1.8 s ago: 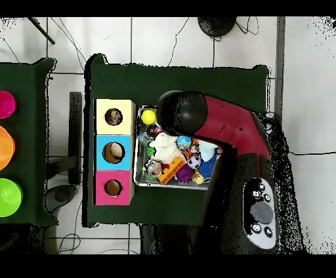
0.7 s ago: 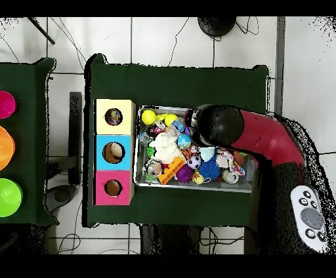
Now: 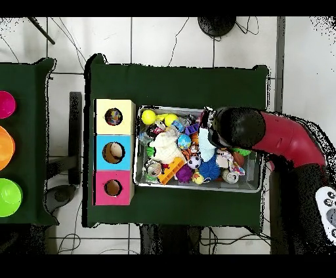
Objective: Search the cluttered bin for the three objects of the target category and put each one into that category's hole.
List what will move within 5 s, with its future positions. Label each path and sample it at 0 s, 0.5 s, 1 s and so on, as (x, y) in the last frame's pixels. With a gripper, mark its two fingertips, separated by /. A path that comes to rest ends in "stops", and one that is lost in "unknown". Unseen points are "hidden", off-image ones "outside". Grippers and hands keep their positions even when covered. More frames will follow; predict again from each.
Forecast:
gripper: (210, 117)/(222, 119) (210, 116)/(222, 116) (218, 116)/(230, 116) (234, 121)/(245, 121) (231, 131)/(243, 131) (222, 140)/(233, 139) (219, 143)/(229, 141) (219, 145)/(230, 143) (219, 144)/(230, 143) (216, 142)/(226, 140) (210, 141)/(220, 138)

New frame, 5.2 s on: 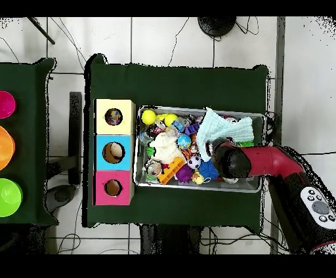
colorful snack wrapper: hidden (229, 162) (229, 162) (229, 162) (229, 162) (229, 162) (229, 162) (228, 162) (226, 162) (217, 160) (197, 154)
gripper: (211, 141)/(220, 138) (227, 148)/(237, 146) (239, 152)/(250, 151) (229, 152)/(240, 151) (224, 154)/(234, 153) (226, 159)/(236, 157) (222, 158)/(232, 156) (223, 155)/(223, 155) (222, 155)/(222, 155) (216, 154)/(216, 154) (201, 152)/(201, 152)

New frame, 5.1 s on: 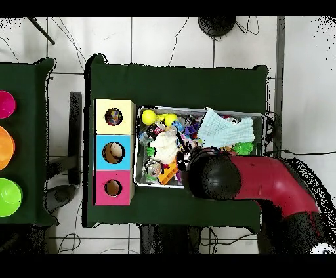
colorful snack wrapper: (192, 152) (160, 152) (132, 159) (120, 163) (113, 163) hidden hidden hidden (93, 136) (98, 126) (110, 121)
gripper: (196, 151)/(196, 151) (165, 152)/(165, 152) (135, 161)/(135, 161) (126, 164)/(126, 164) (121, 168)/(121, 168) (110, 161)/(110, 161) (99, 145)/(99, 145) (95, 137)/(95, 137) (93, 128)/(93, 128) (96, 119)/(96, 119) (107, 112)/(107, 112)

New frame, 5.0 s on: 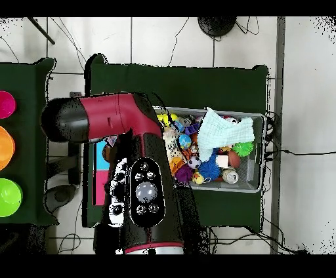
colorful snack wrapper: (110, 121) (114, 113) (115, 112) (117, 113) (119, 115) (120, 115) (119, 115) (116, 116) stops
gripper: (107, 112)/(107, 112) (114, 107)/(114, 107) (118, 110)/(118, 110) (120, 117)/(120, 117) (122, 123)/(122, 123) (121, 121)/(121, 121) (121, 121)/(121, 121) (118, 118)/(118, 118) (117, 115)/(117, 115) (118, 112)/(118, 112) (117, 108)/(124, 108)

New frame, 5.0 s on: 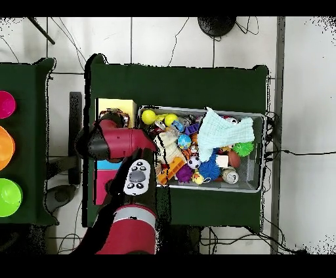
gripper: (117, 108)/(124, 108) (117, 108)/(124, 109) (114, 113)/(123, 114) (109, 123)/(120, 124) (114, 120)/(125, 121) (139, 115)/(150, 117) (175, 112)/(186, 116) (191, 113)/(202, 116) (184, 113)/(195, 115) (183, 113)/(194, 115) (201, 113)/(212, 115)

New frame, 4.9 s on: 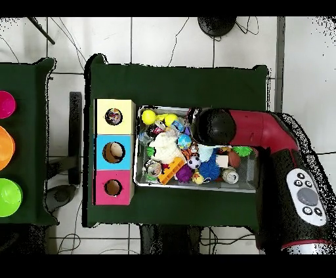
light blue cloth: (222, 133) (222, 133) (222, 133) (222, 133) (223, 135) (225, 138) (223, 139) (222, 139) (218, 140) (208, 138) (206, 138)
gripper: (199, 113)/(210, 115) (208, 114)/(219, 116) (206, 120)/(217, 121) (204, 130)/(214, 131) (212, 140)/(222, 141) (209, 143)/(218, 144) (210, 141)/(210, 141) (210, 141)/(210, 141) stops

